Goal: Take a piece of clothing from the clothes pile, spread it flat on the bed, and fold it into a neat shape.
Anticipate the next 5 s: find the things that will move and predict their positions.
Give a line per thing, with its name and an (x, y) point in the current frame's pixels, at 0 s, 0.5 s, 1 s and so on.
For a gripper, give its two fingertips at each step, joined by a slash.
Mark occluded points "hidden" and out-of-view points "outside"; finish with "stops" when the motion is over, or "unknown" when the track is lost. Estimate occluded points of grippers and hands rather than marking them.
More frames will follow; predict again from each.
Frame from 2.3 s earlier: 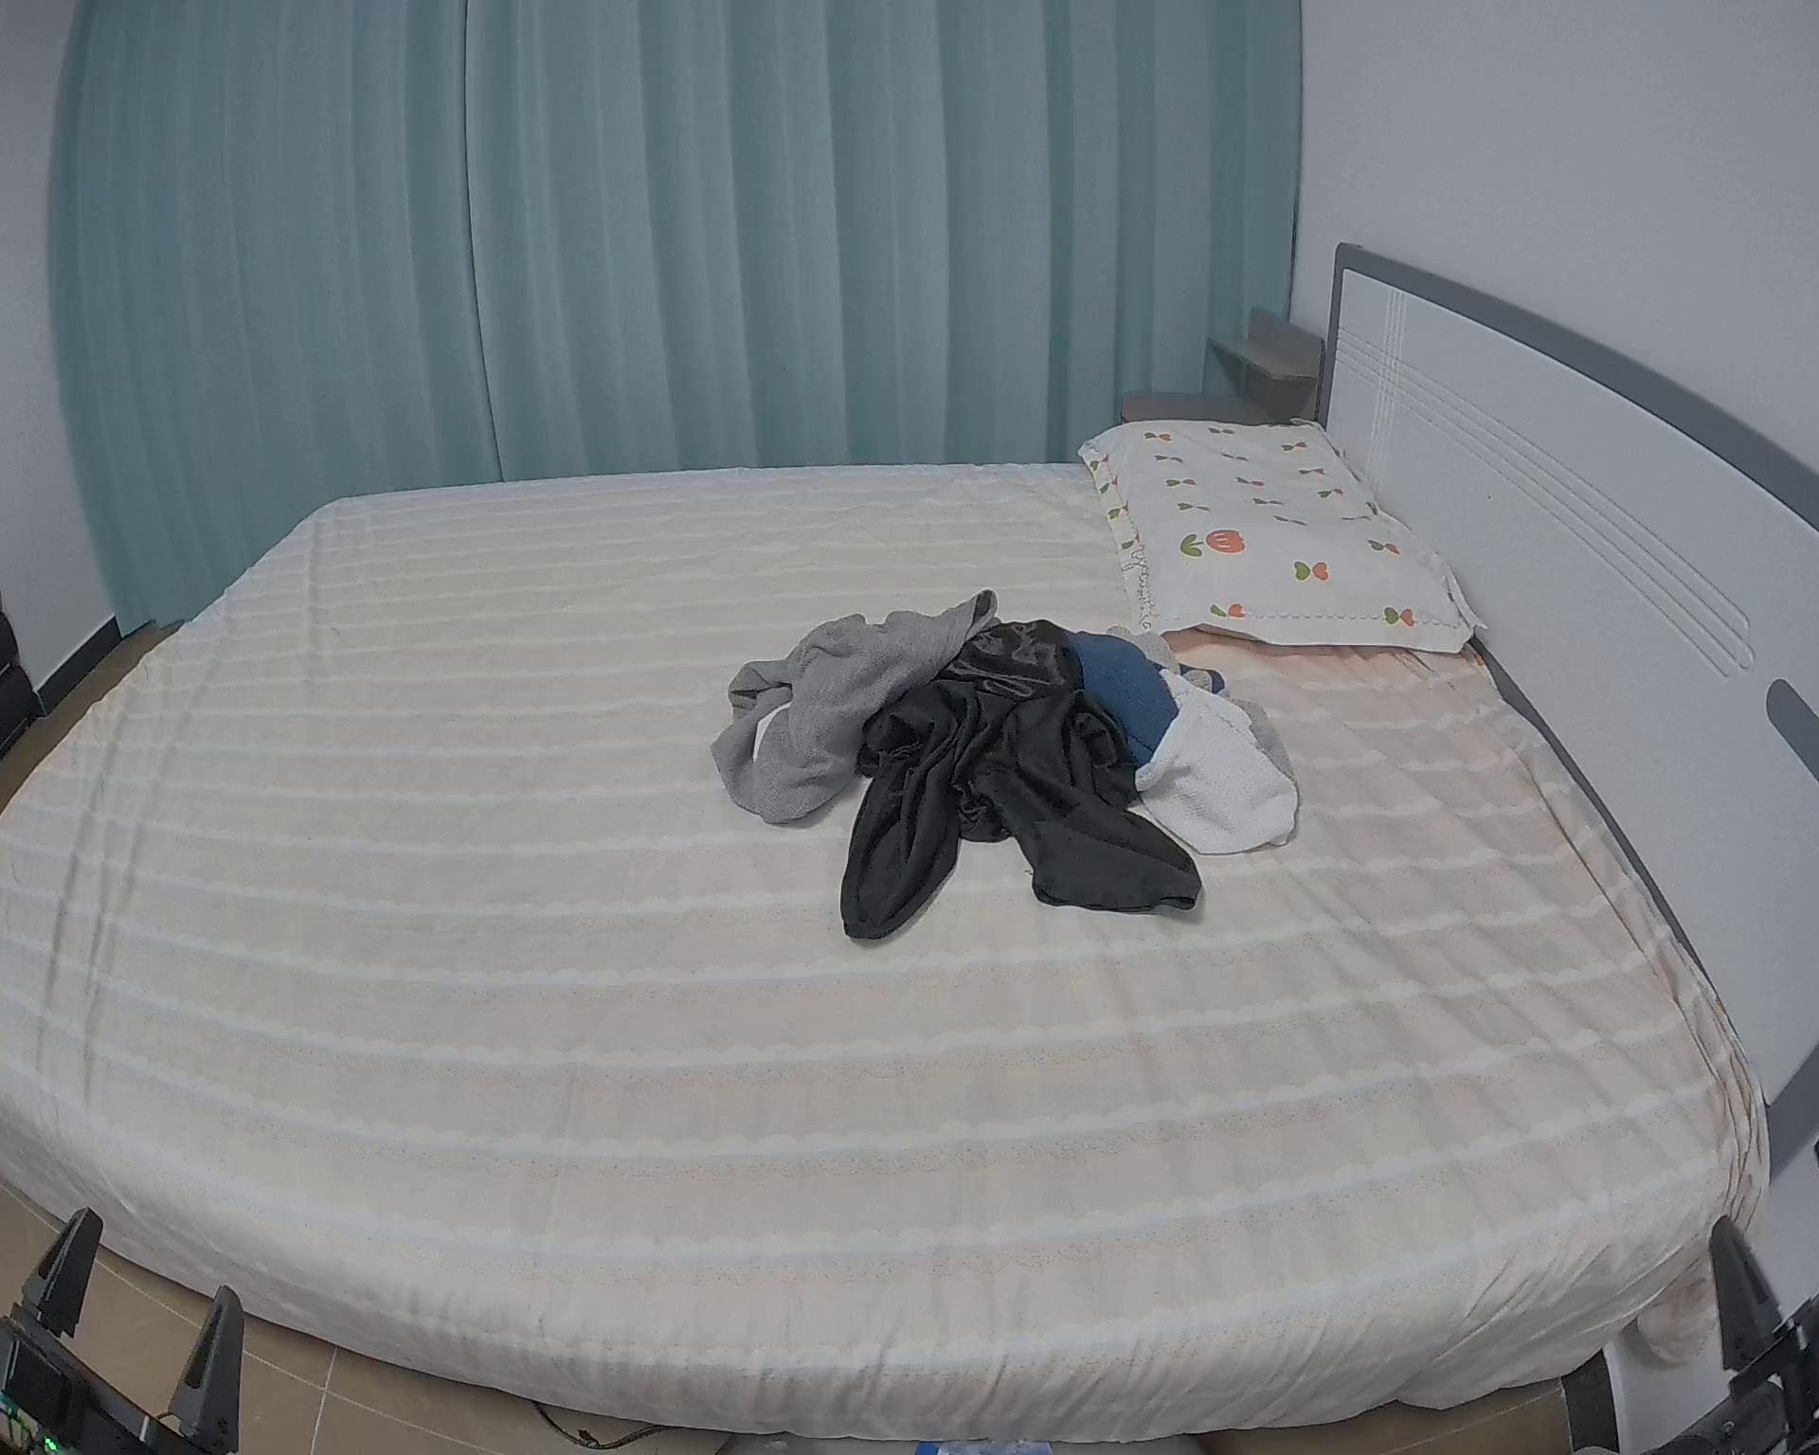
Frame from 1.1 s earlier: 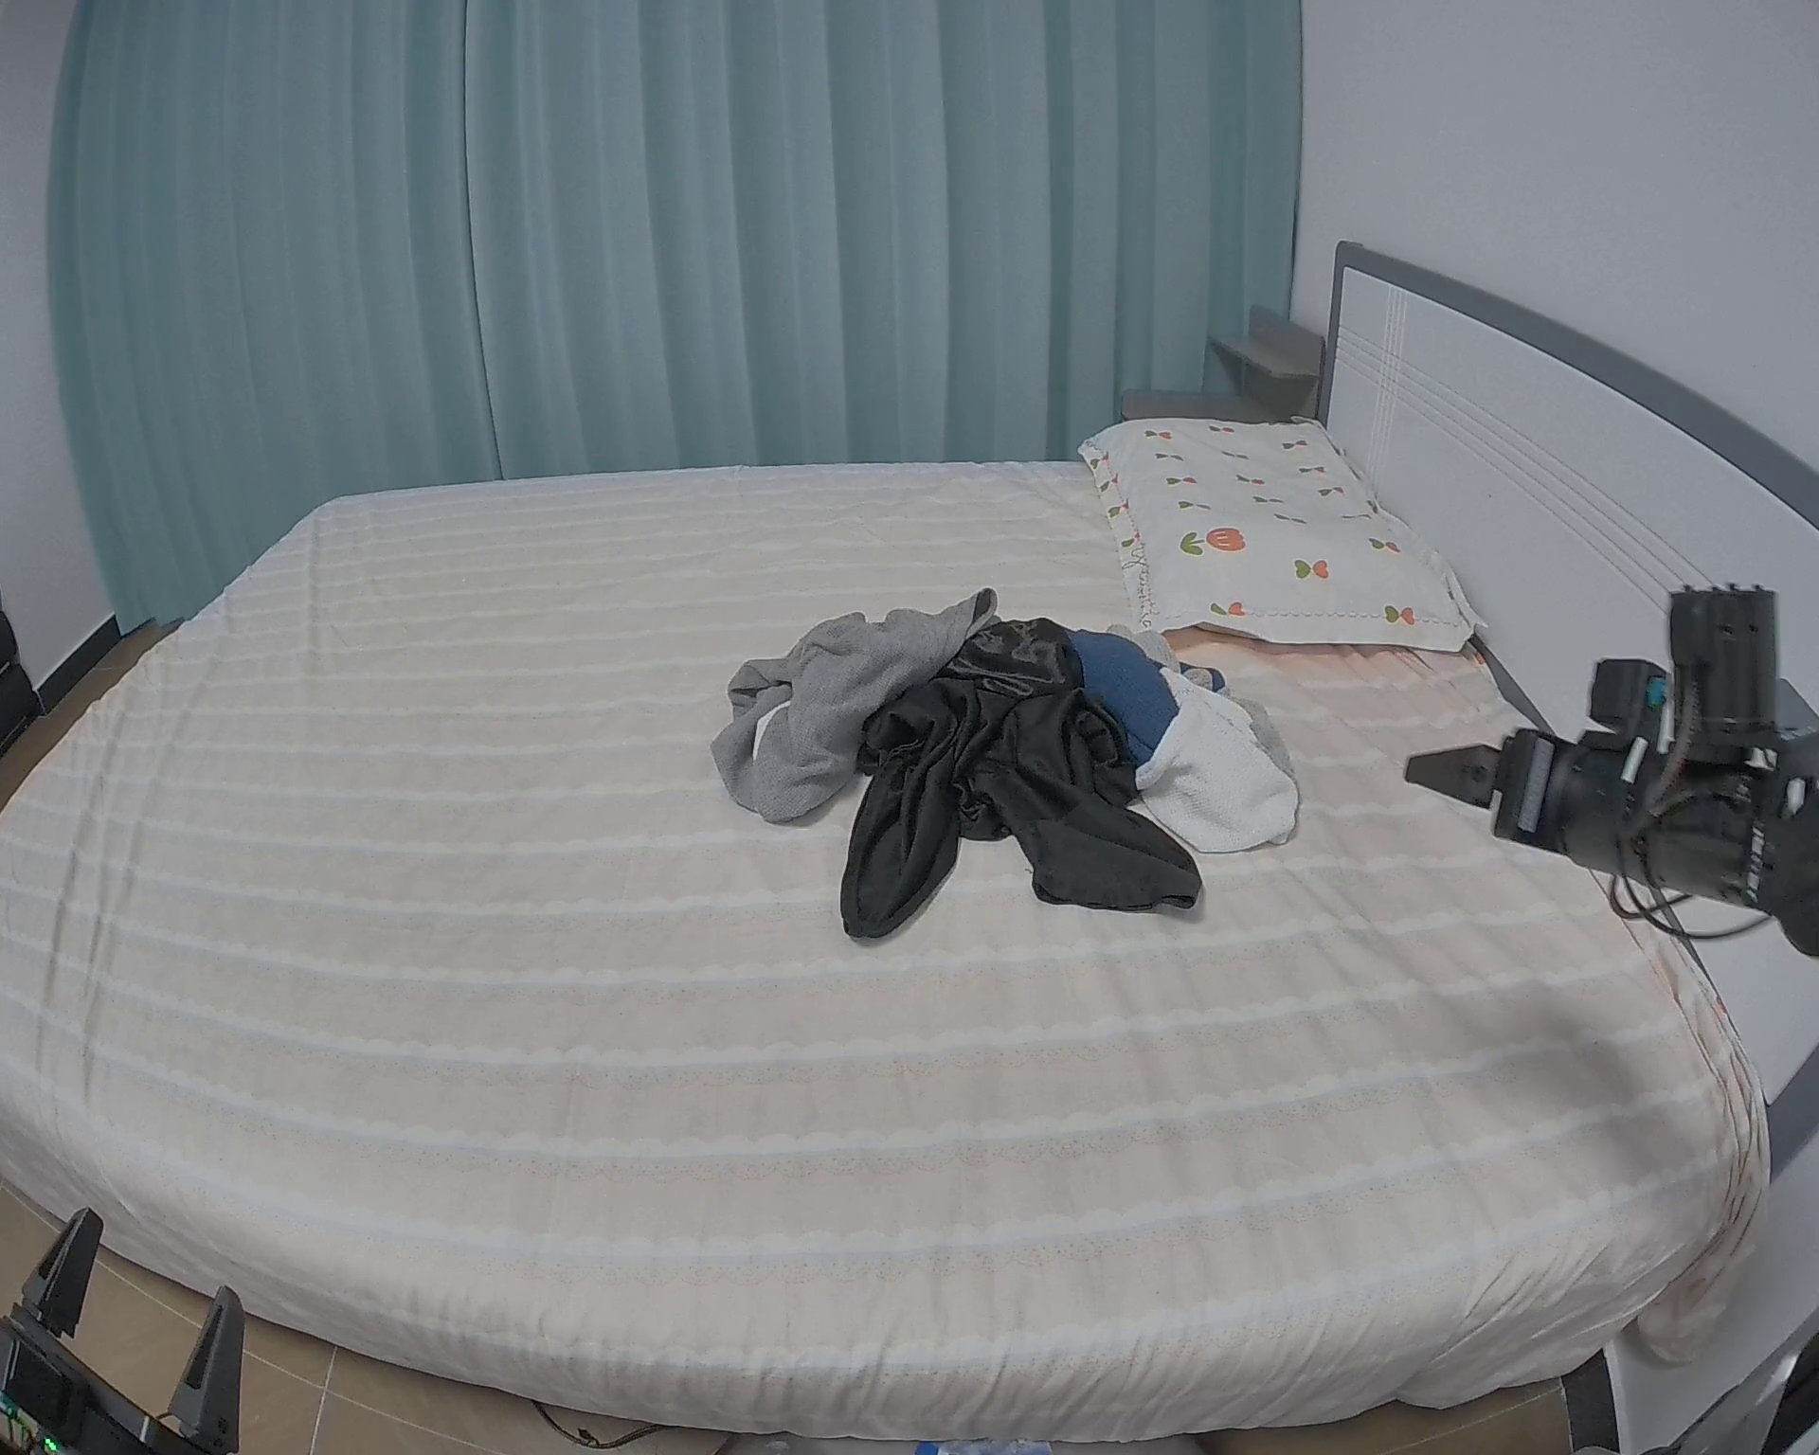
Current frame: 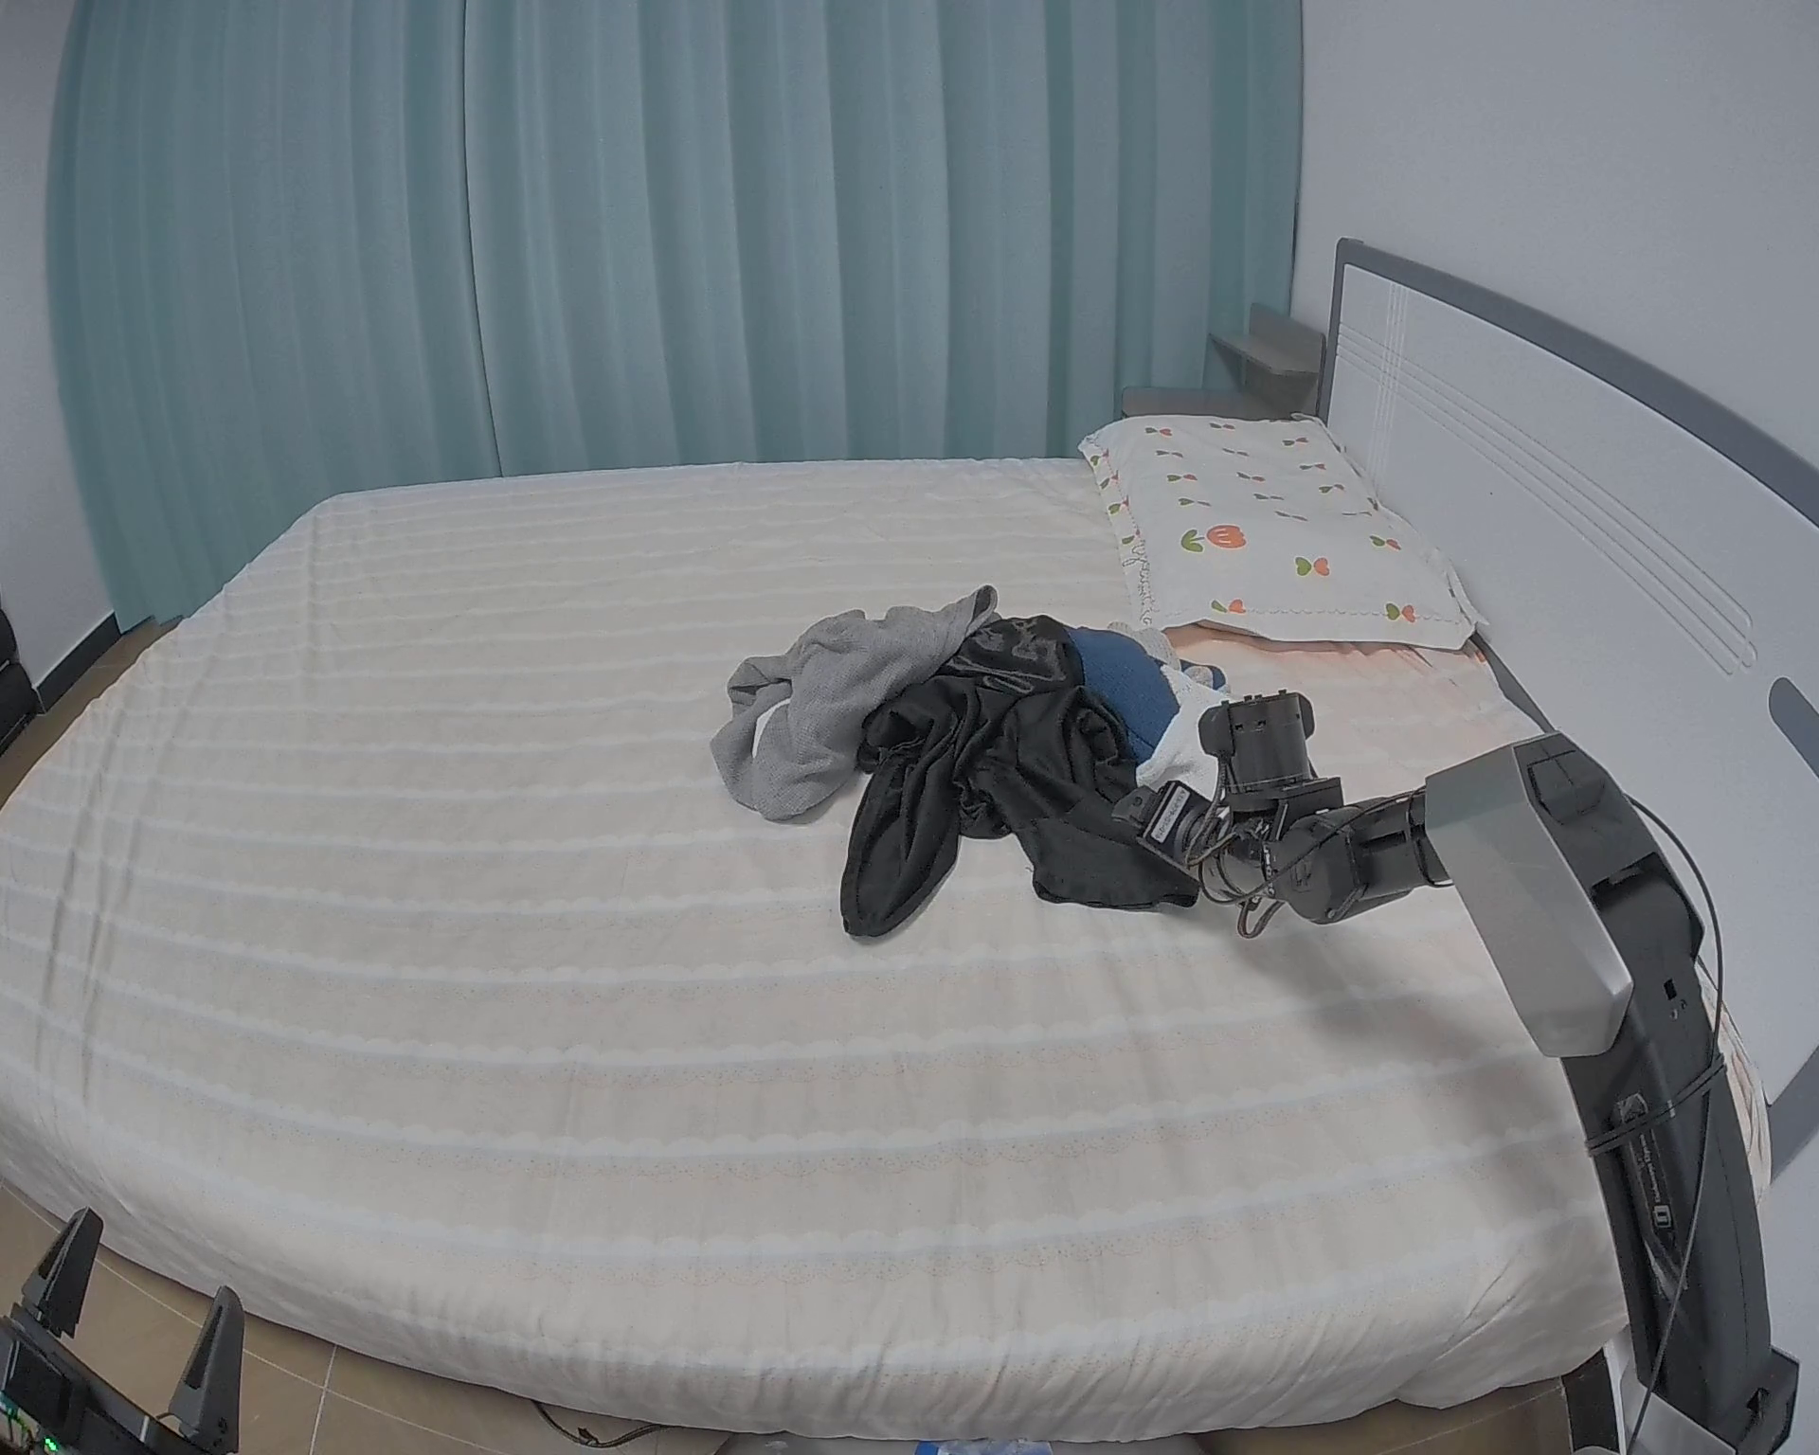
black T-shirt: (1000, 796) (1000, 796) (1002, 793) (1012, 797) (1045, 824) (1117, 860) (1171, 884) (1169, 893) (1173, 888) (1176, 859) (1181, 844)
robot's left gripper: (98, 1216)/(230, 1293) (98, 1216)/(230, 1293) (98, 1216)/(230, 1293) (98, 1216)/(230, 1293) (98, 1216)/(230, 1293) (99, 1215)/(228, 1292) (90, 1113)/(197, 1207) (342, 1116)/(467, 1217) (556, 1047)/(698, 1116) (757, 991)/(897, 1038) (848, 967)/(977, 1001)
robot's right gripper: (1128, 800)/(1215, 860) (1109, 832)/(1190, 888) (1147, 844)/(1153, 849) (1156, 881)/(1162, 887) (1203, 830)/(1210, 838) (1355, 716)/(1359, 723) (1386, 700)/(1389, 707) (1386, 710)/(1389, 717) (1385, 701)/(1389, 708) (1387, 623)/(1390, 631) (1374, 601)/(1377, 609)

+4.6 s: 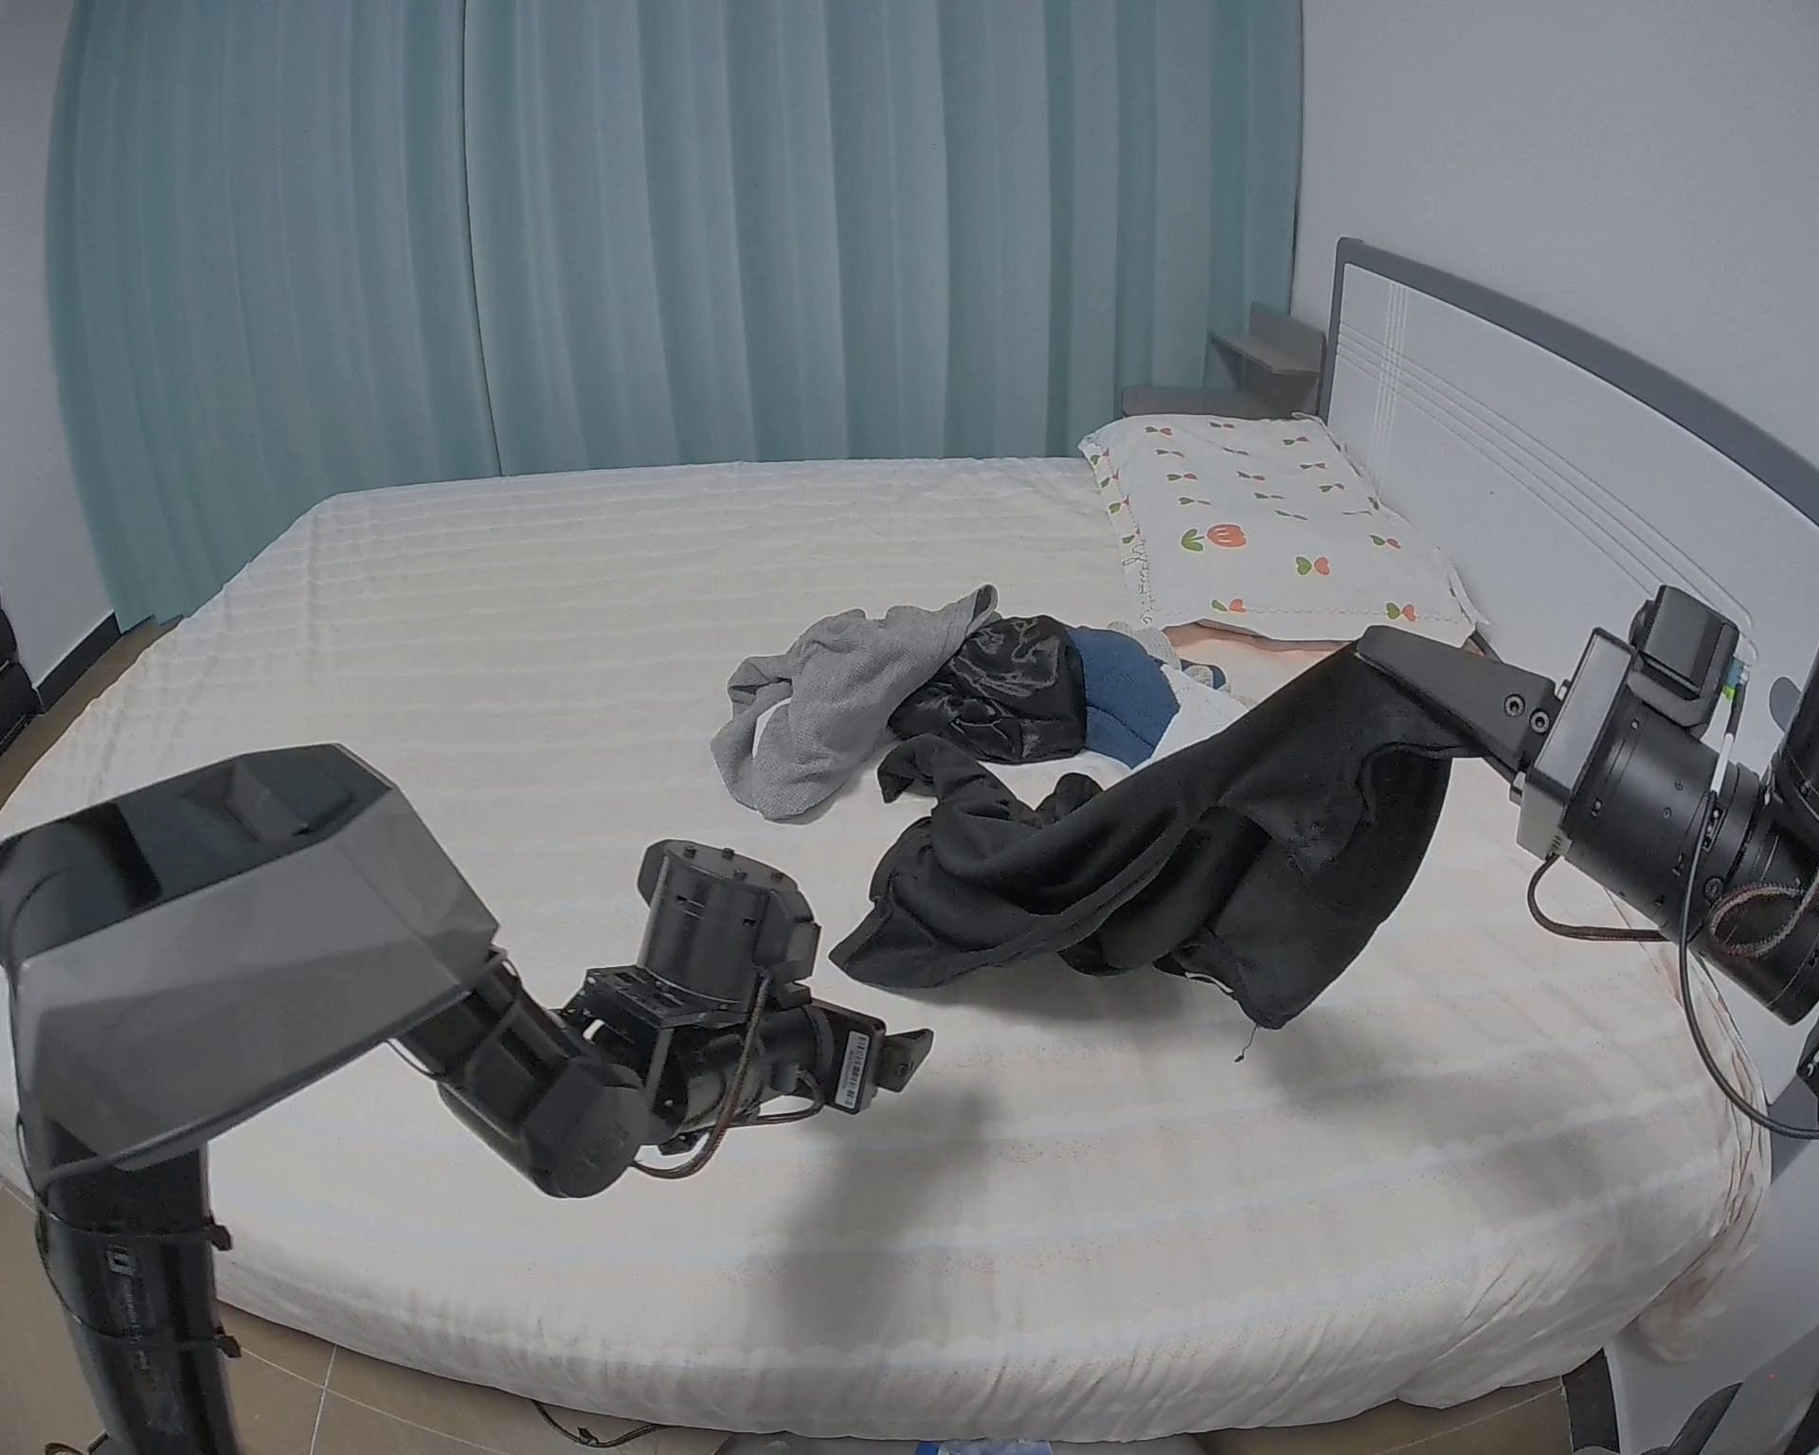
black T-shirt: (1177, 852) (1182, 842) (1183, 838) (1147, 856) (1106, 908) (1066, 975) (1047, 972) (1046, 959) (1063, 949) (1082, 944) (1094, 946)
robot's left gripper: (780, 992)/(918, 1036) (856, 956)/(983, 988) (908, 967)/(916, 967) (858, 897)/(867, 895) (713, 781)/(722, 776) (726, 907)/(734, 902) (735, 957)/(744, 953) (733, 937)/(741, 931) (714, 907)/(722, 902) (697, 901)/(705, 895) (676, 910)/(684, 904)
robot's right gripper: (1383, 618)/(1385, 626) (1376, 595)/(1378, 603) (1374, 590)/(1376, 598) (1298, 685)/(1303, 692) (1322, 622)/(1325, 628) (1283, 808)/(1286, 814) (1276, 851)/(1280, 856) (1289, 833)/(1293, 839) (1312, 794)/(1318, 799) (1330, 768)/(1336, 774) (1352, 739)/(1357, 745)

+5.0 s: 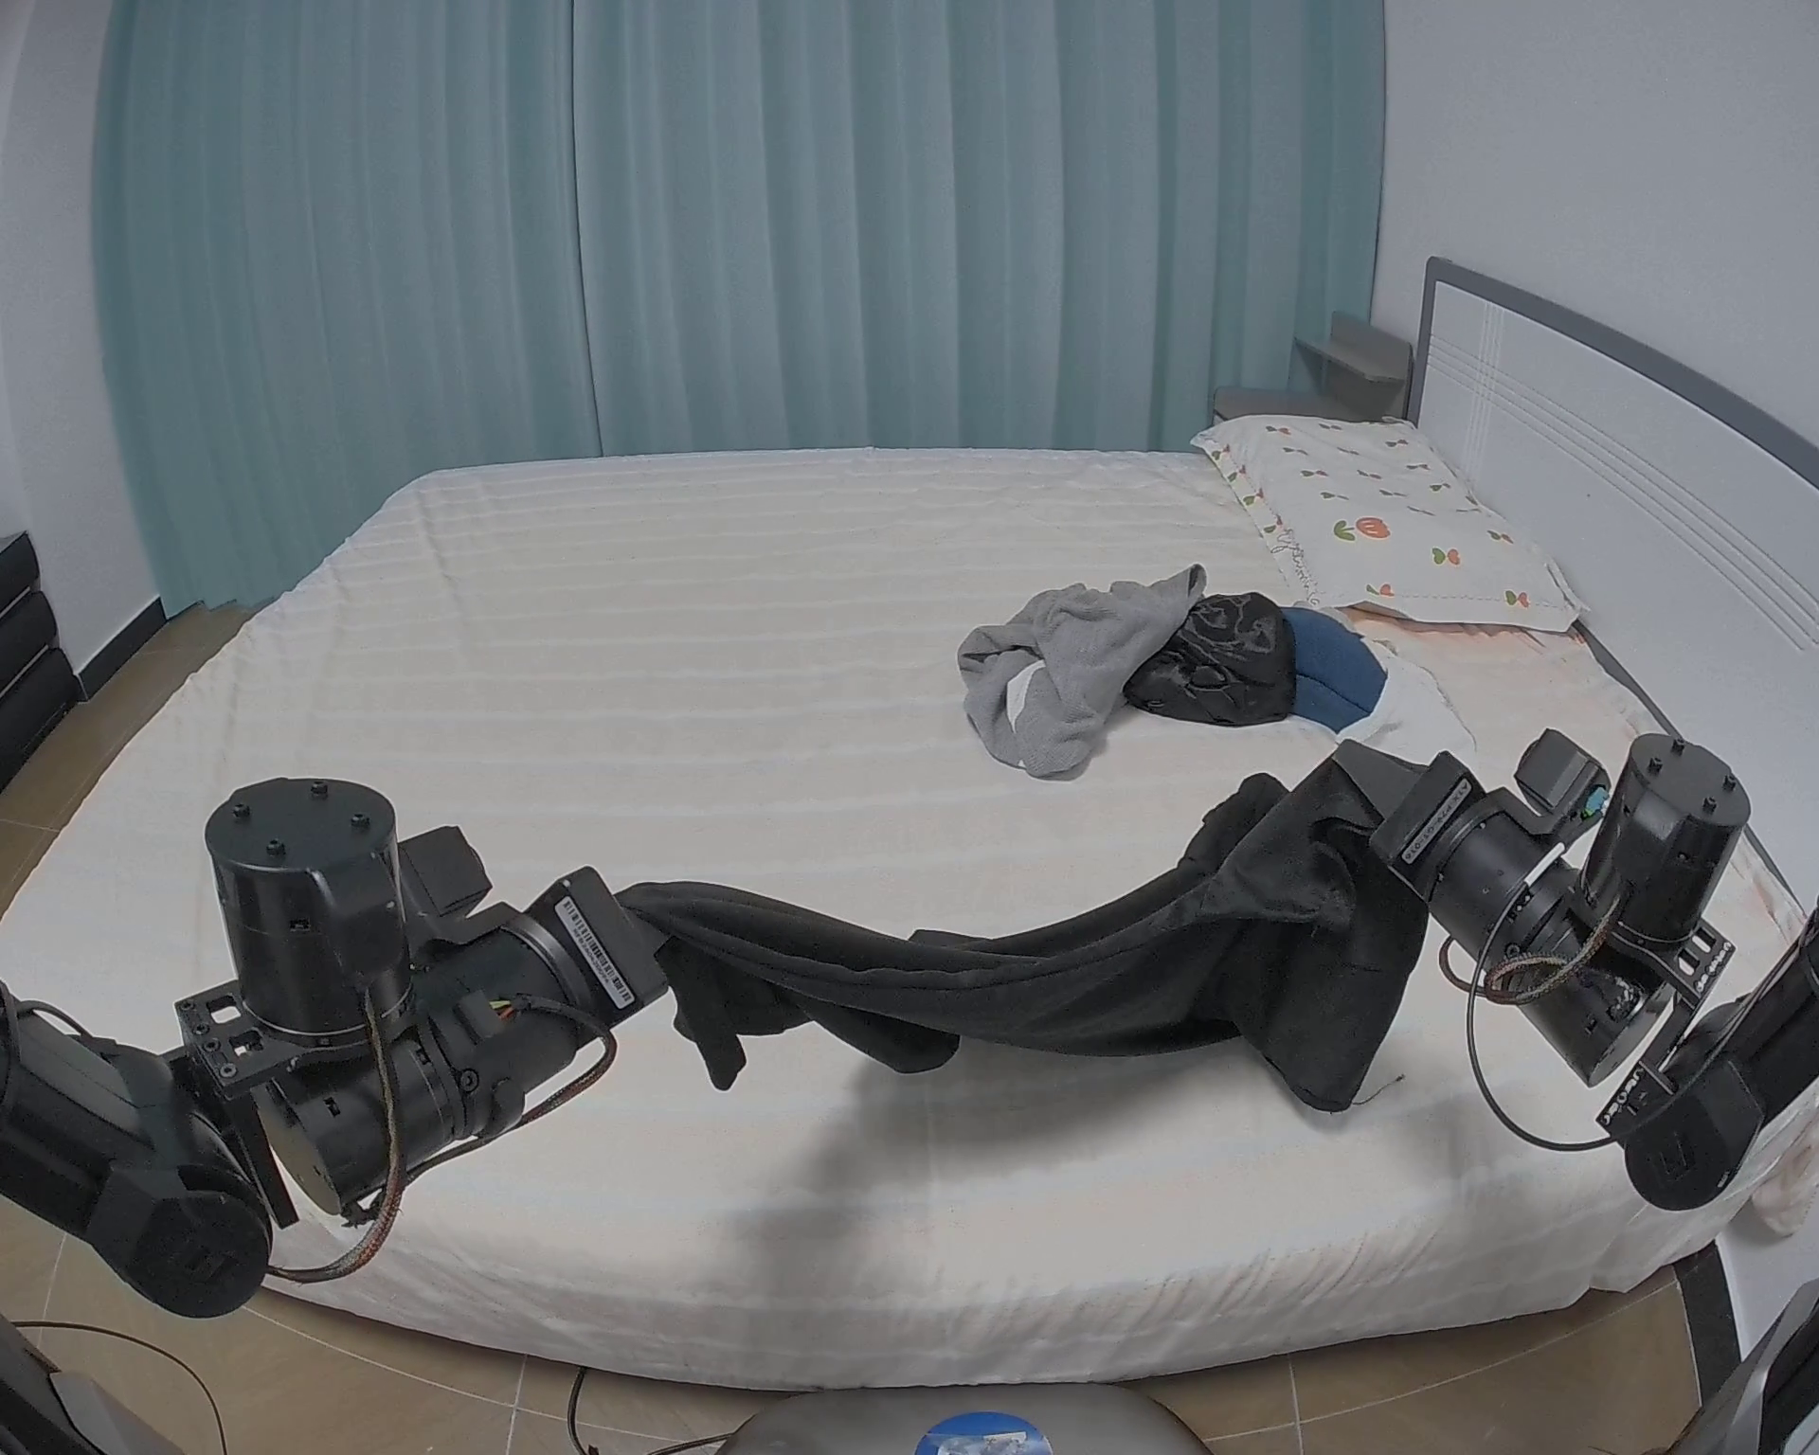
black T-shirt: (1094, 946) (1097, 961) (1097, 971) (1095, 977) (1100, 964) (1106, 949) (1112, 823) (1079, 811) (1064, 878) (1043, 963) (1028, 1018)
robot's left gripper: (676, 911)/(683, 906) (668, 916)/(676, 911) (657, 913)/(665, 908) (648, 915)/(656, 910) (646, 914)/(653, 909) (627, 905)/(635, 901) (524, 782)/(532, 777) (594, 612)/(604, 604) (696, 657)/(704, 651) (752, 755)/(759, 751) (772, 729)/(785, 720)
robot's right gripper: (1353, 737)/(1359, 743) (1374, 720)/(1380, 727) (1375, 709)/(1380, 716) (1374, 713)/(1379, 720) (1381, 723)/(1387, 730) (1451, 692)/(1457, 699) (1695, 367)/(1698, 379) (1593, 250)/(1599, 261) (1448, 382)/(1455, 390) (1357, 572)/(1363, 579) (1329, 635)/(1335, 641)

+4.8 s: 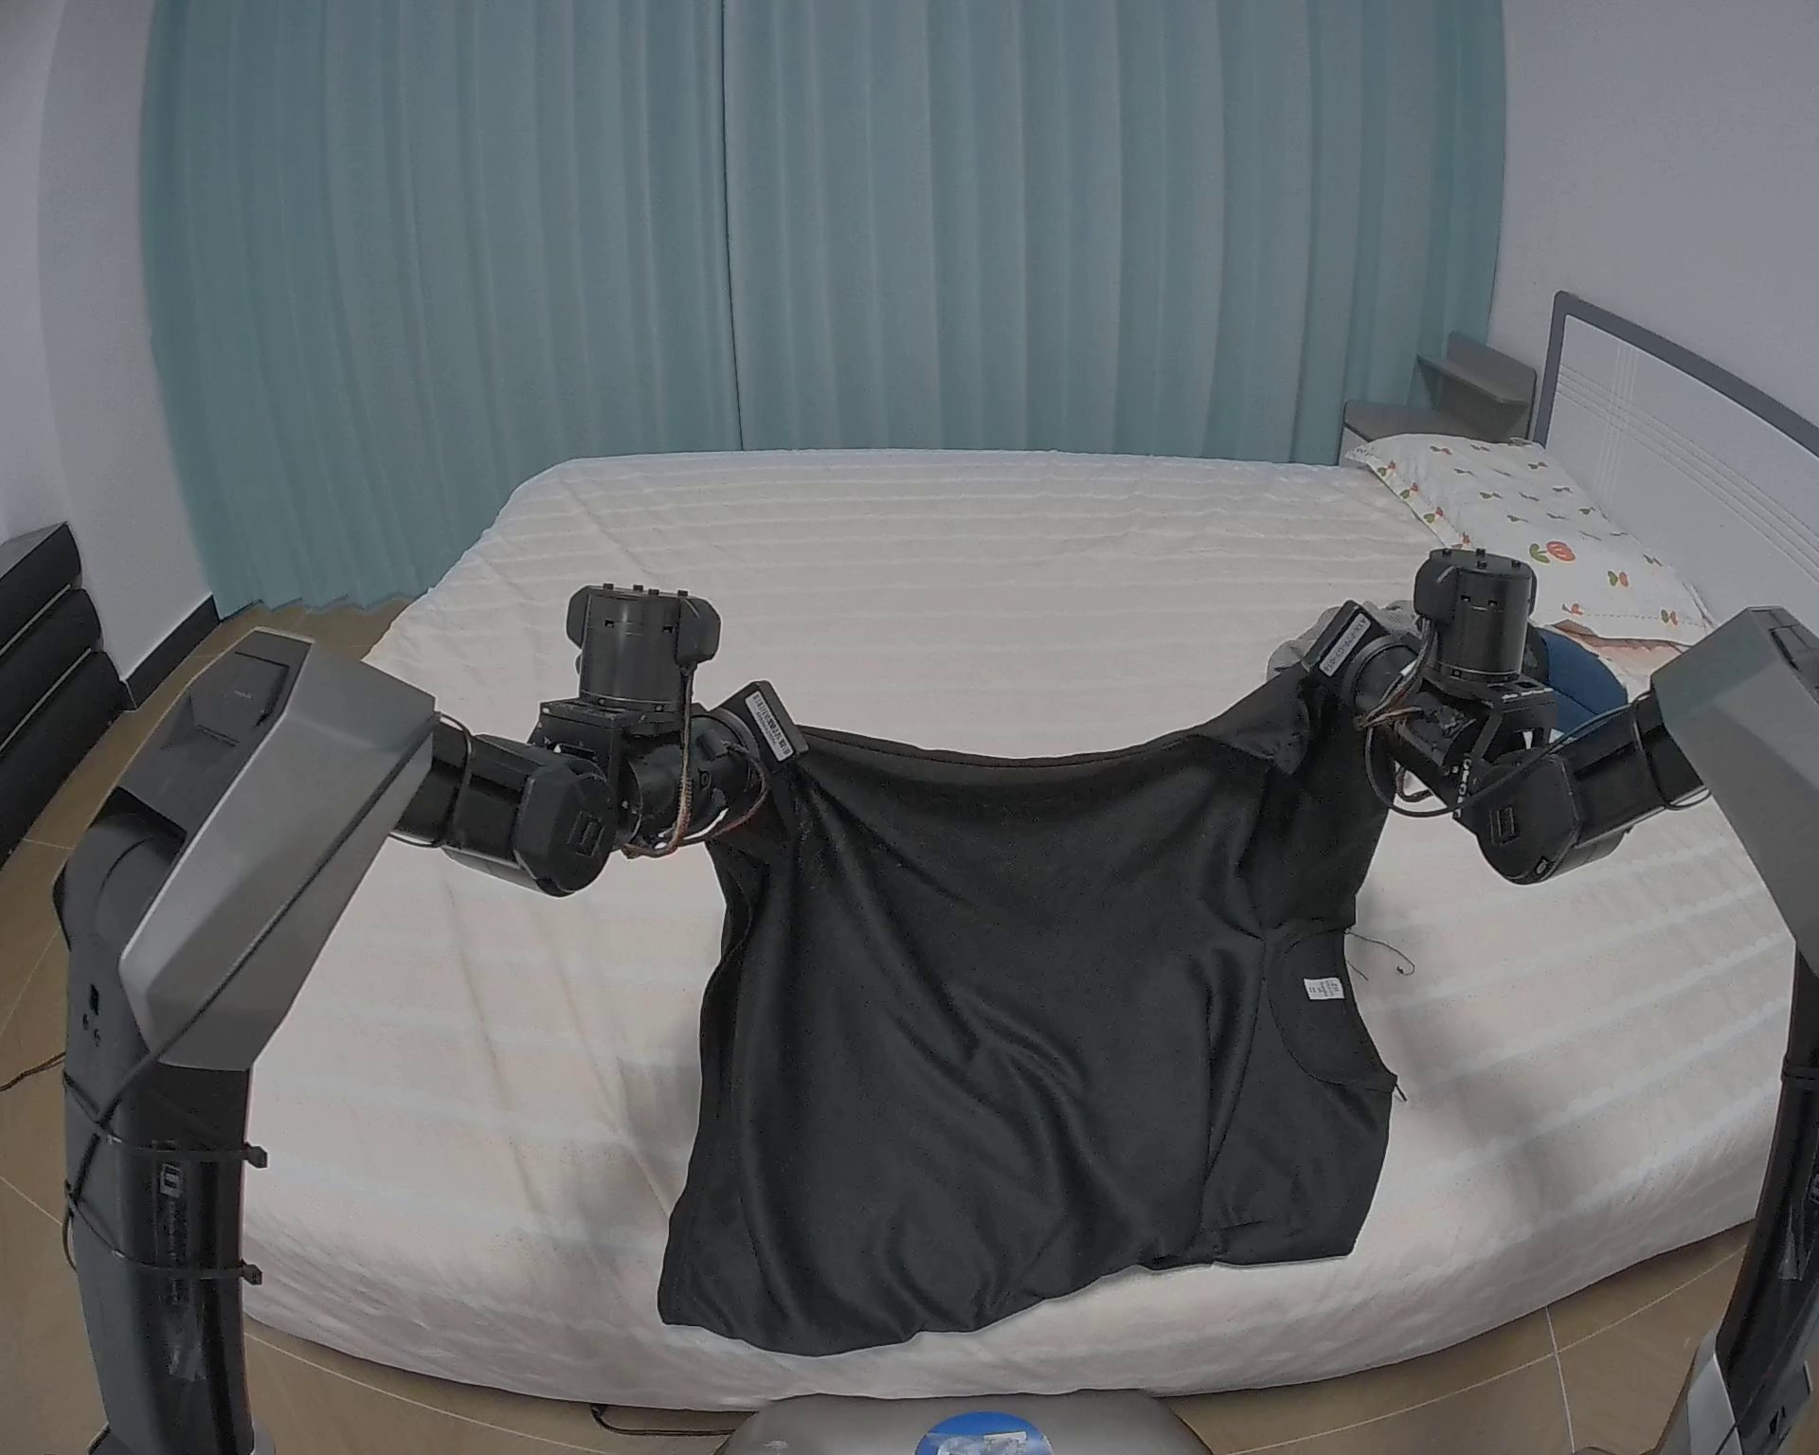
black T-shirt: (1032, 1009) (1025, 1029) (1017, 1049) (1014, 1053) (1013, 1047) (1012, 1041) (1010, 1024) (956, 1016) (914, 1011) (908, 1001) (907, 995)
robot's left gripper: (769, 749)/(776, 744) (732, 786)/(822, 725) (685, 889)/(781, 829) (658, 943)/(757, 877) (634, 1040)/(723, 955) (626, 1106)/(711, 1019) (637, 1107)/(718, 1014) (635, 1103)/(717, 1010) (601, 1090)/(681, 993) (536, 1180)/(624, 1098) (525, 1193)/(617, 1122)
robot's right gripper: (1338, 635)/(1345, 641) (1282, 672)/(1334, 727) (1282, 779)/(1357, 849) (1331, 763)/(1393, 844) (1336, 824)/(1382, 920) (1335, 876)/(1378, 976) (1327, 883)/(1372, 982) (1317, 901)/(1370, 994) (1268, 971)/(1335, 1051) (1252, 999)/(1324, 1073) (1241, 1015)/(1316, 1087)

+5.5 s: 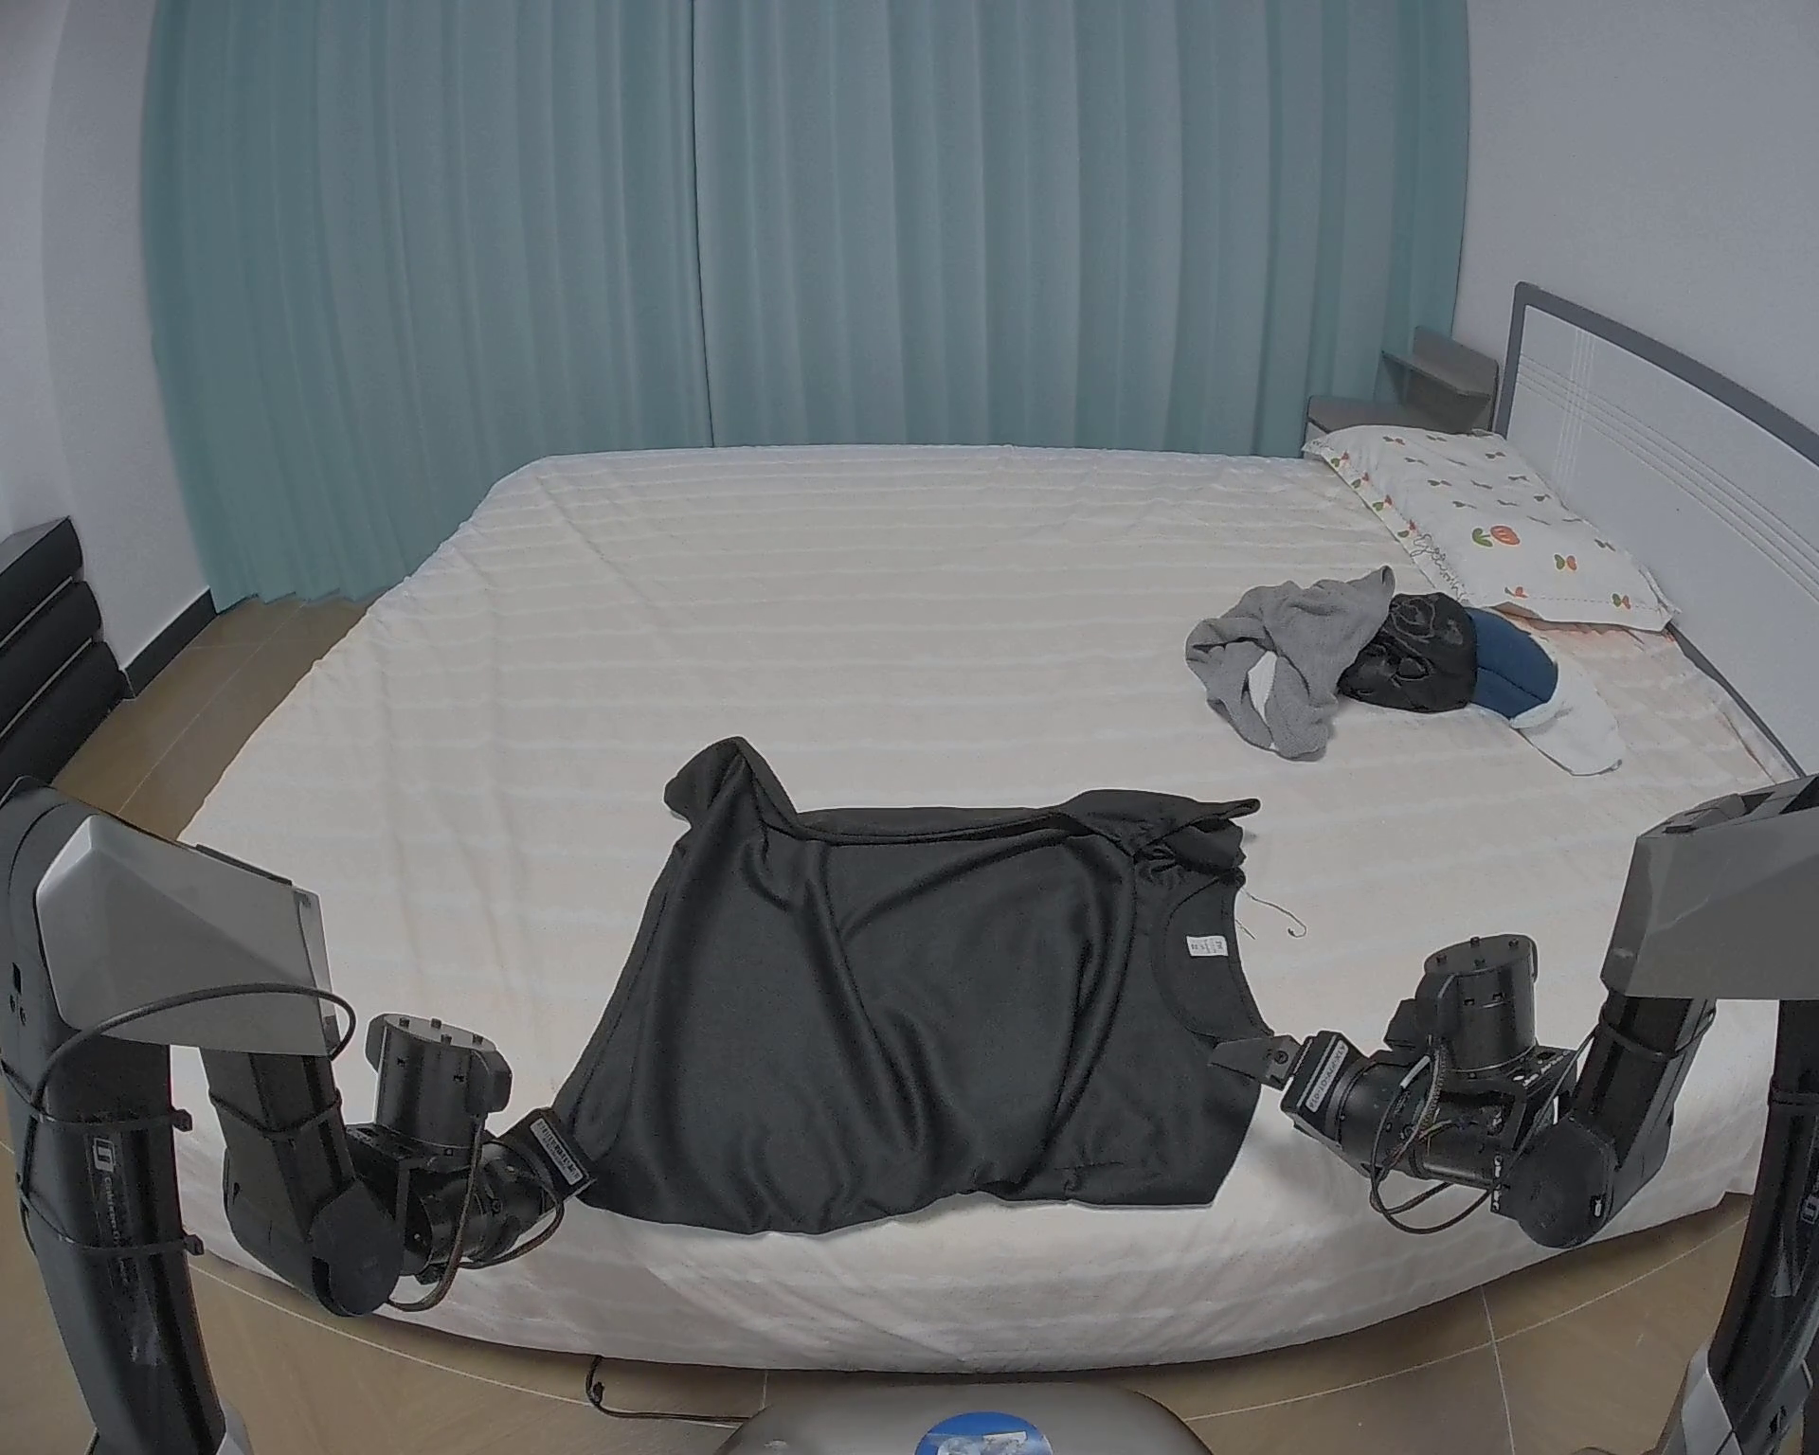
black T-shirt: (907, 995) (907, 993) (907, 983) (903, 959) (891, 935) (878, 921) stops
robot's left gripper: (569, 1167)/(575, 1163) (539, 1129)/(544, 1124) (524, 1102)/(530, 1097) (500, 1031)/(504, 1026) (450, 977)/(453, 970) (450, 995)/(453, 989) stops
robot's right gripper: (1222, 1042)/(1301, 1107) (1192, 1057)/(1276, 1115) (1221, 1024)/(1225, 1027) (1242, 842)/(1246, 846) (1218, 791)/(1223, 796) (1181, 777)/(1255, 846) (1175, 843)/(1255, 913) (1073, 961)/(1159, 1032) (1050, 960)/(1130, 1023) (1095, 1005)/(1100, 1009) (1055, 981)/(1127, 1024)

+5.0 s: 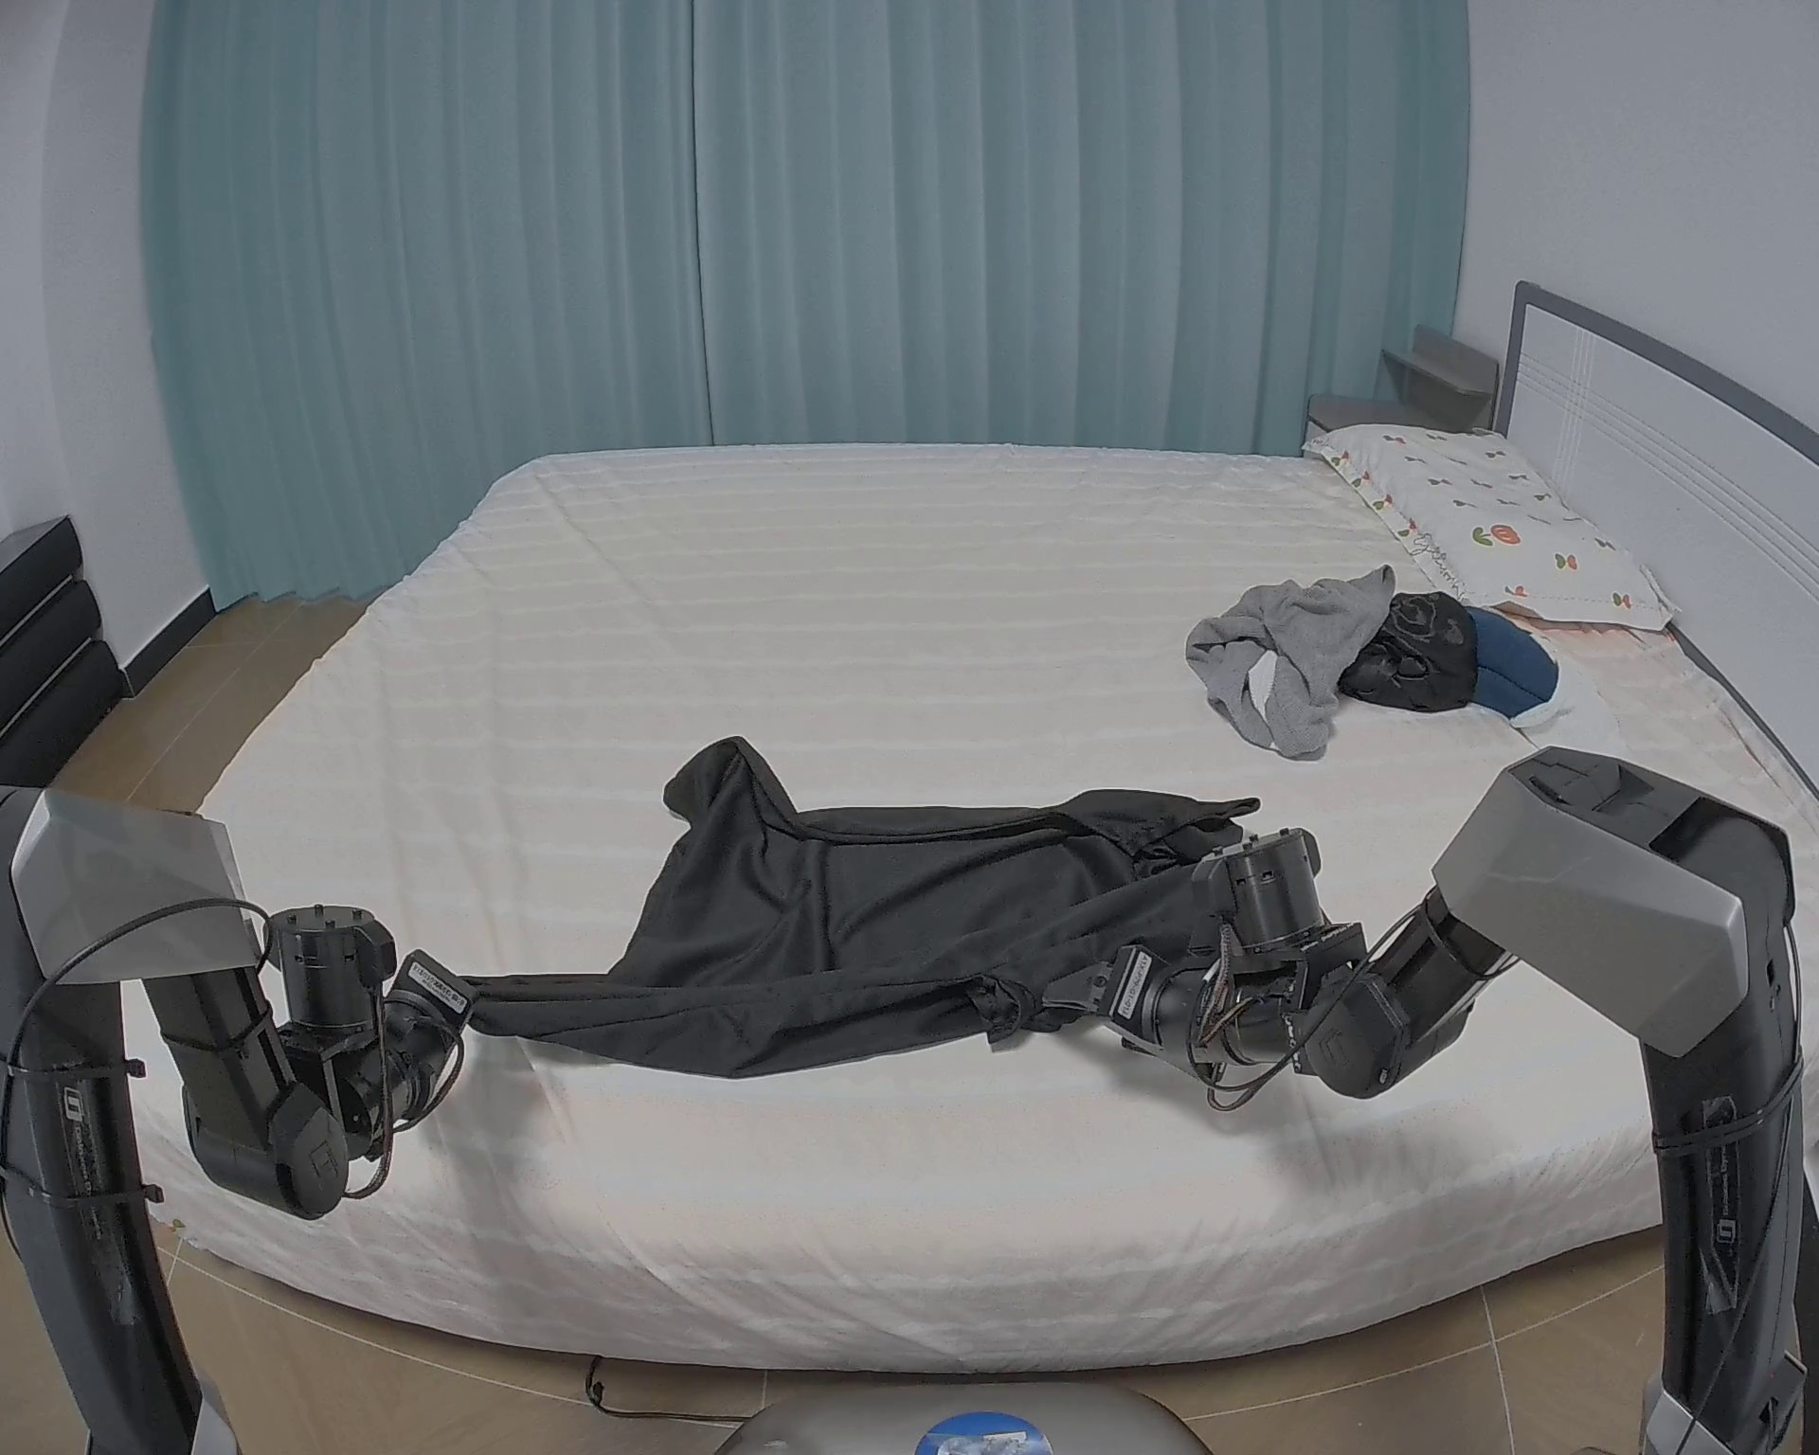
black T-shirt: (878, 921) (881, 922) (883, 923) (909, 944) (929, 1006) (934, 1032) (935, 1037) (934, 1037) (949, 1063) (967, 1094) (969, 1111)
robot's left gripper: (454, 1003)/(457, 997) (453, 1002)/(457, 996) (454, 1009)/(458, 1003) (481, 1069)/(486, 1064) (500, 1156)/(506, 1153) (526, 1237)/(534, 1235) (481, 1226)/(592, 1189) (460, 1172)/(560, 1117) (459, 1159)/(557, 1101) (475, 1146)/(572, 1084) (484, 1130)/(576, 1060)
robot's right gripper: (1055, 981)/(1127, 1024) (1068, 982)/(1092, 997) (1100, 1005)/(1105, 1007) (1224, 1021)/(1229, 1024) (1371, 1135)/(1376, 1137) (1390, 1221)/(1395, 1222) (1313, 1101)/(1406, 1150) (1292, 999)/(1368, 1075) (1290, 1021)/(1364, 1097) stops

